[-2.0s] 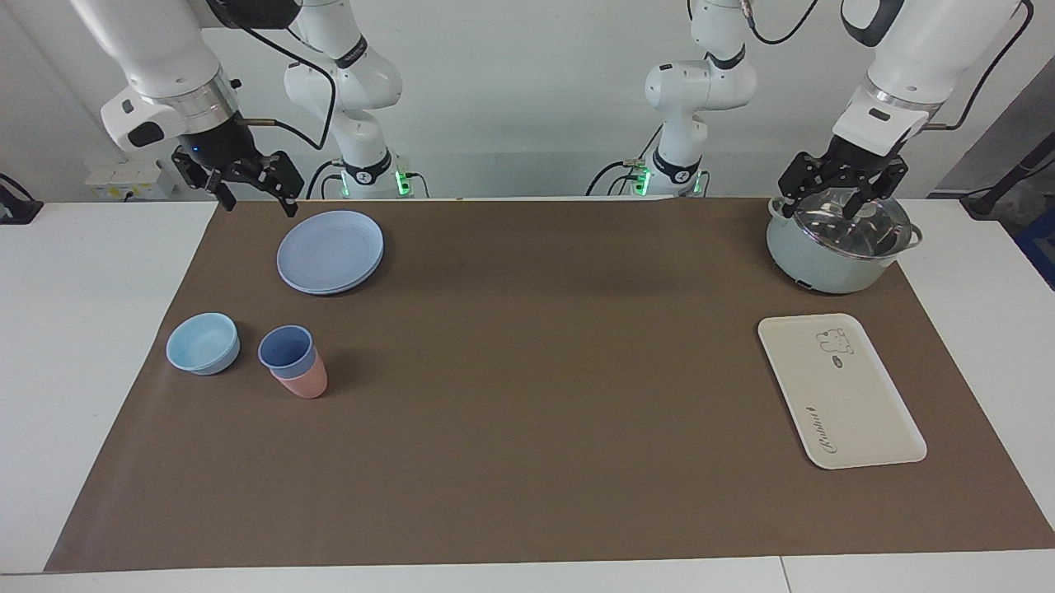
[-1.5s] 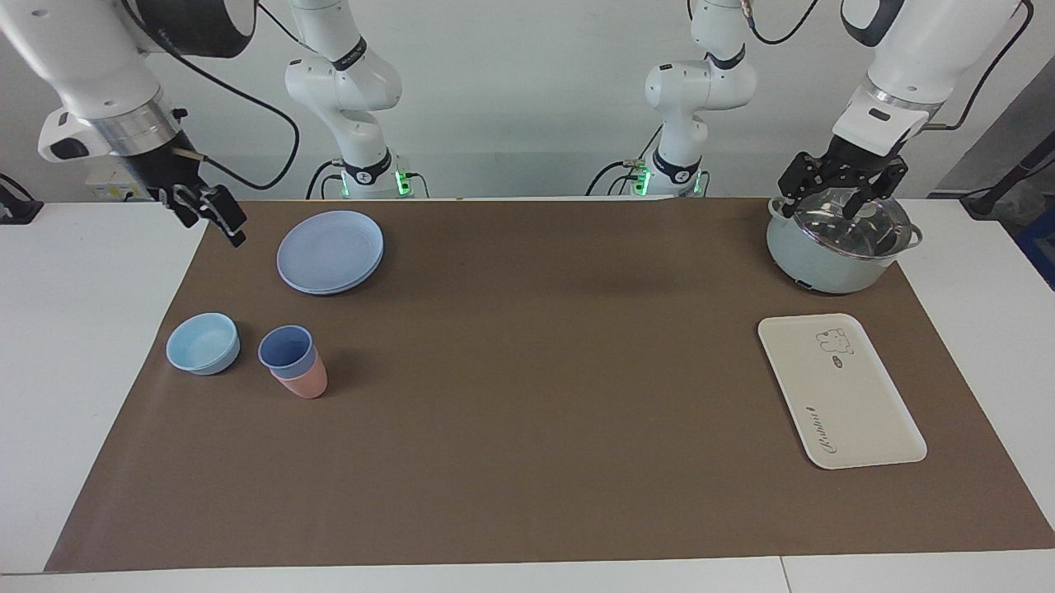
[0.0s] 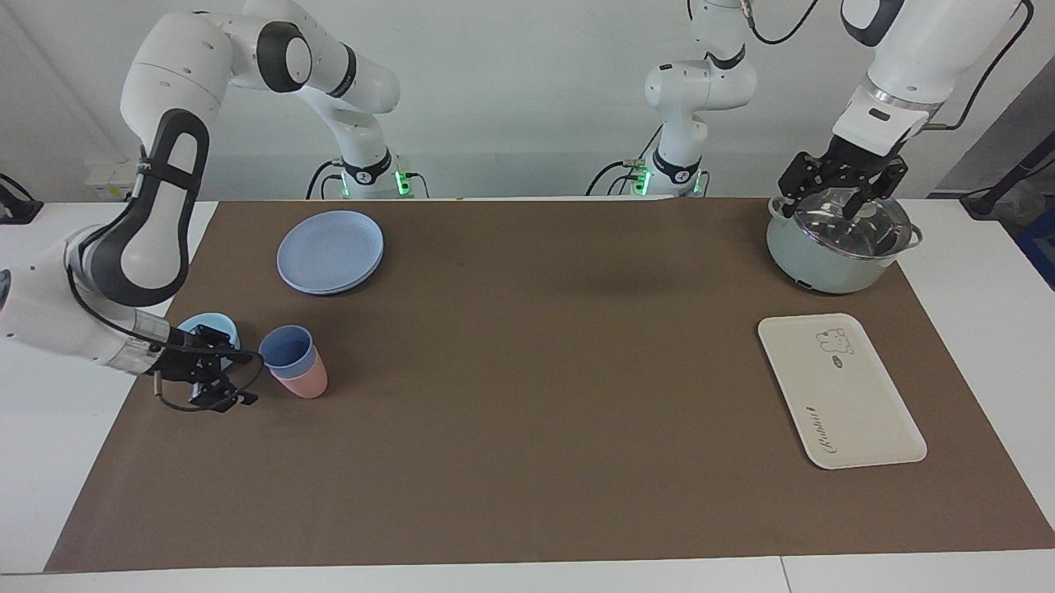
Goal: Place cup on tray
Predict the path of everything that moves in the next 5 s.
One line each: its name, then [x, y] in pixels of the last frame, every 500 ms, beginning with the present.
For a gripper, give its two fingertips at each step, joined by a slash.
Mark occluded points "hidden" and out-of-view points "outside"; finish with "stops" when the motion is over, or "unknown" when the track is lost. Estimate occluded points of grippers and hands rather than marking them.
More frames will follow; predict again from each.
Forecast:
blue cup: [292, 356] [292, 356] [297, 354] [323, 346] [395, 324] [467, 310] [504, 301] [526, 295] [526, 295] [524, 295] [528, 286]
pink cup: [300, 371] [300, 371] [305, 369] [329, 362] [397, 344] [465, 333] [499, 324] [518, 318] stops
robot's left gripper: [790, 213]/[847, 213] [790, 213]/[847, 213] [790, 213]/[847, 213] [790, 213]/[847, 213] [790, 213]/[847, 213] [783, 215]/[840, 216] [624, 242]/[670, 241] [576, 254]/[613, 255] [554, 283]/[586, 284] [540, 296]/[561, 296] [547, 297]/[550, 297]
robot's right gripper: [252, 362]/[257, 399] [278, 358]/[283, 395] [298, 354]/[299, 393] [329, 349]/[332, 383] [395, 327]/[403, 362] [473, 313]/[477, 349] [510, 301]/[514, 338] stops

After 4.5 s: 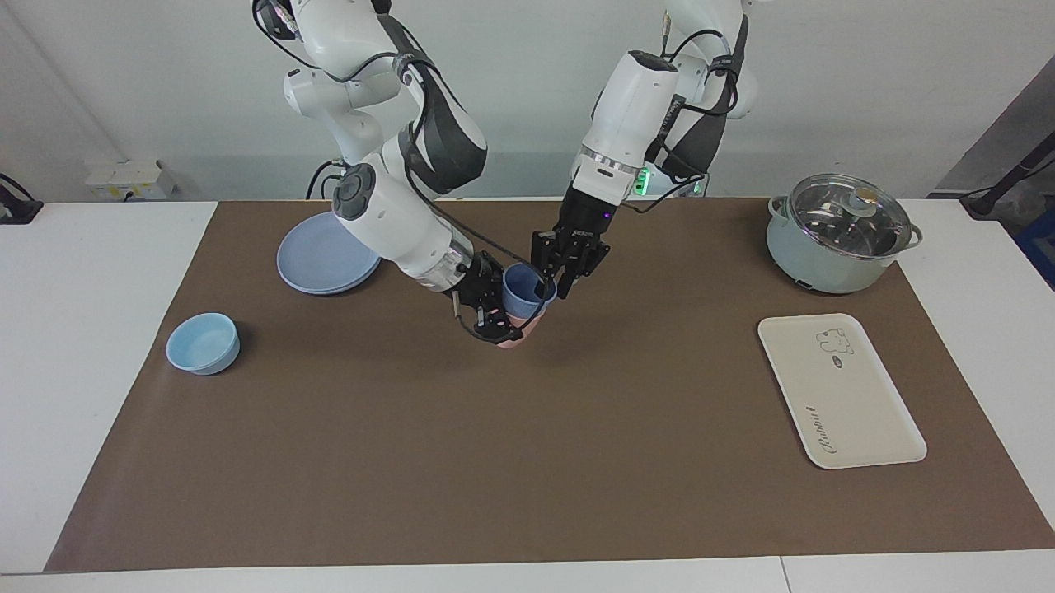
blue cup: [524, 295] [528, 285] [558, 253] [676, 248] [840, 312] [839, 351] stops
pink cup: [518, 318] [517, 319] [507, 325] [448, 338] [339, 358] [318, 371] [313, 377] stops
robot's left gripper: [540, 296]/[560, 296] [547, 297]/[550, 297] [587, 230]/[590, 230] [755, 256]/[758, 255] [879, 308]/[881, 308] [872, 350]/[874, 350] [861, 352]/[885, 352] [878, 301]/[930, 306] [758, 280]/[813, 283] [752, 225]/[809, 228] [771, 207]/[831, 211]
robot's right gripper: [514, 299]/[519, 336] [510, 303]/[514, 339] [508, 306]/[510, 343] [436, 330]/[429, 370] [352, 341]/[339, 380] [332, 359]/[319, 396] [320, 364]/[302, 405] [260, 342]/[241, 380] [232, 291]/[250, 320] [287, 264]/[336, 272] [248, 219]/[305, 227]

